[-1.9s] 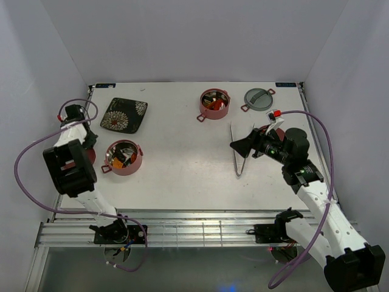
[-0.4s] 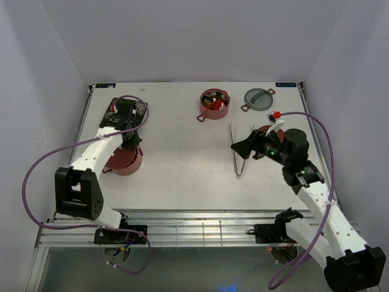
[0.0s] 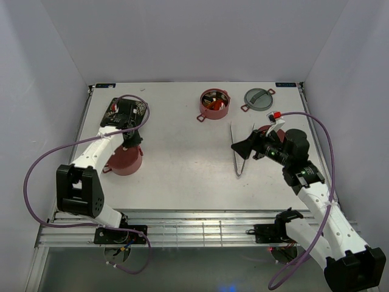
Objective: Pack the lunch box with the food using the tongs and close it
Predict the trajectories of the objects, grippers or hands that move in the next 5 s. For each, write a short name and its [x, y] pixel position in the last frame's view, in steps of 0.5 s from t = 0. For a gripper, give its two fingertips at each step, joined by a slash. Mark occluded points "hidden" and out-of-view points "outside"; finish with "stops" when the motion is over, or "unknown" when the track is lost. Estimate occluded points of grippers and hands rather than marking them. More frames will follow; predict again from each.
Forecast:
dark red lid with white dot: [123, 154] [123, 154] [123, 154] [140, 153] [158, 152] [178, 152] [187, 155] stops
pink round lunch box container: [123, 158] [123, 158] [123, 158] [141, 157] [159, 155] [178, 156] [187, 158] stops
robot's left gripper: [133, 145]/[136, 144] [124, 140]/[134, 136] [102, 152]/[111, 145] [105, 163]/[113, 156] [132, 156]/[139, 153] [165, 162]/[173, 160] [164, 151]/[177, 148] [168, 152]/[179, 149] [164, 151]/[176, 148] [207, 132]/[219, 134] [251, 133]/[260, 136]
robot's right gripper: [232, 145]/[243, 142] [231, 145]/[243, 142] [231, 146]/[243, 143] [232, 148]/[244, 144] [232, 148]/[244, 144] [222, 151]/[234, 148] [199, 137]/[211, 133] [194, 153]/[204, 149] [199, 143]/[213, 139] [266, 124]/[282, 128] [279, 127]/[292, 136]

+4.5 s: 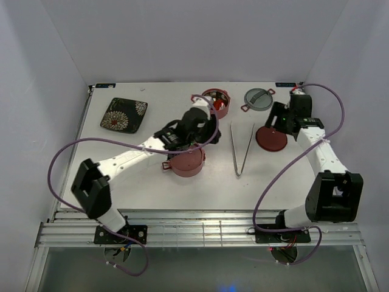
dark red round lid: [271, 139] [270, 141] [270, 143] [269, 145] [269, 145] [268, 145] [269, 144] [273, 145] stops
robot's left gripper: [207, 132]/[219, 134] [251, 133]/[260, 136] [244, 149]/[253, 152] [230, 141]/[240, 144] [214, 143]/[225, 147] [202, 143]/[213, 147] [198, 145]/[210, 149] [197, 143]/[209, 146] [205, 146]/[216, 150] [222, 161]/[232, 166] [231, 163]/[241, 168]
robot's right gripper: [266, 124]/[282, 129] [279, 127]/[292, 136] [276, 122]/[288, 129] [278, 141]/[286, 144] [285, 144]/[290, 146] [282, 153]/[285, 155] [284, 152]/[285, 152] [287, 152]/[287, 152] [294, 154]/[294, 154] [277, 125]/[294, 131] [273, 141]/[290, 148]

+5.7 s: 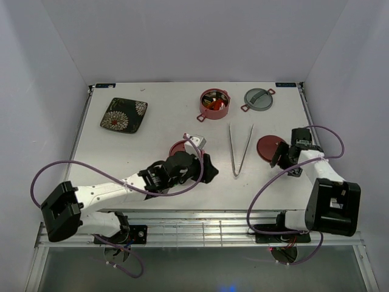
dark red round lid: [272, 148] [273, 149] [273, 149] [273, 149] [273, 149] [271, 147] [269, 146] [269, 145] stops
robot's left gripper: [207, 166]/[218, 171] [224, 156]/[233, 160] [262, 151]/[263, 152] [257, 148]/[258, 148] [255, 146]/[256, 146] [256, 147]/[257, 148] [255, 147]/[256, 147] [256, 148]/[257, 148] [252, 146]/[252, 146] [251, 135]/[251, 135] [251, 138]/[251, 138]
robot's right gripper: [273, 166]/[288, 174] [278, 129]/[295, 138] [279, 148]/[291, 158] [279, 142]/[290, 153] [279, 144]/[291, 156] [273, 139]/[286, 149] [272, 140]/[285, 149] [269, 138]/[281, 148] [271, 137]/[283, 146] [274, 137]/[287, 147] [274, 136]/[287, 146]

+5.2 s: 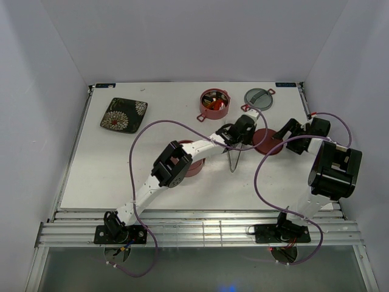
metal tongs: [235, 145] [234, 144] [230, 145] [229, 145] [226, 142] [223, 137] [168, 123] [153, 136] [153, 151] [152, 156] [152, 160]
robot's left gripper: [250, 136]/[250, 136] [250, 135]/[250, 135] [241, 138]/[242, 138] [237, 130]/[243, 132] [231, 144]/[235, 146] [230, 142]/[230, 142] [177, 110]/[177, 110] [161, 139]/[161, 139] [158, 151]/[158, 151] [160, 155]/[160, 155] [155, 162]/[161, 161]
robot's right gripper: [274, 136]/[287, 146] [272, 135]/[284, 144] [271, 135]/[283, 144] [270, 136]/[281, 145] [270, 135]/[281, 144] [269, 135]/[280, 144] [267, 133]/[277, 143] stops

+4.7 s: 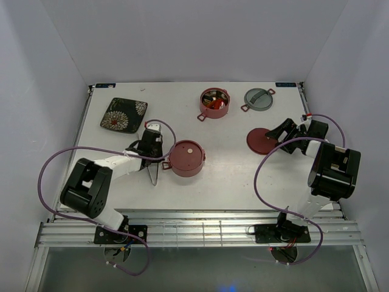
dark red round lid: [262, 141] [262, 141] [262, 141] [260, 141] [254, 141] [251, 141] [249, 141] stops
robot's left gripper: [160, 156]/[160, 156] [151, 164]/[160, 163] [166, 119]/[181, 117] [212, 120]/[224, 122] [222, 133]/[231, 134] [229, 140]/[237, 141] [226, 136]/[232, 137] [227, 137]/[232, 137] [229, 137]/[230, 137] stops
robot's right gripper: [266, 134]/[276, 144] [267, 134]/[276, 143] [268, 137]/[279, 147] [269, 132]/[281, 141] [256, 137]/[269, 144] [256, 139]/[264, 144] [258, 139]/[267, 143] [262, 135]/[271, 139] [263, 135]/[271, 139] [260, 139]/[267, 142] [255, 136]/[263, 140]

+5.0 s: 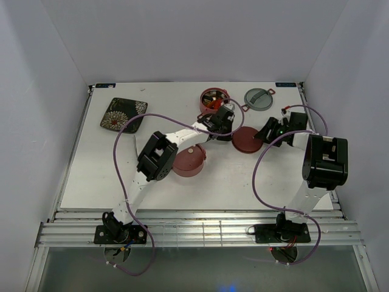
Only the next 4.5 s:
dark red round lid: [247, 140] [246, 136] [245, 134] [242, 132] [240, 131] [237, 131] [238, 131] [242, 129] [236, 124] [220, 120]
robot's left gripper: [229, 139]/[231, 139] [229, 137]/[230, 137] [228, 137]/[229, 137] [227, 138]/[228, 138] [225, 138]/[226, 138] [222, 138]/[222, 138] [227, 141]/[227, 141] [227, 141]/[227, 141] [221, 120]/[230, 119] [200, 112]/[210, 107]
robot's right gripper: [255, 136]/[263, 140] [254, 131]/[262, 134] [253, 126]/[261, 129] [249, 121]/[256, 124] [249, 122]/[253, 124] [245, 123]/[249, 124] [231, 134]/[234, 135] [239, 138]/[241, 138] [241, 130]/[243, 130] [225, 134]/[227, 133]

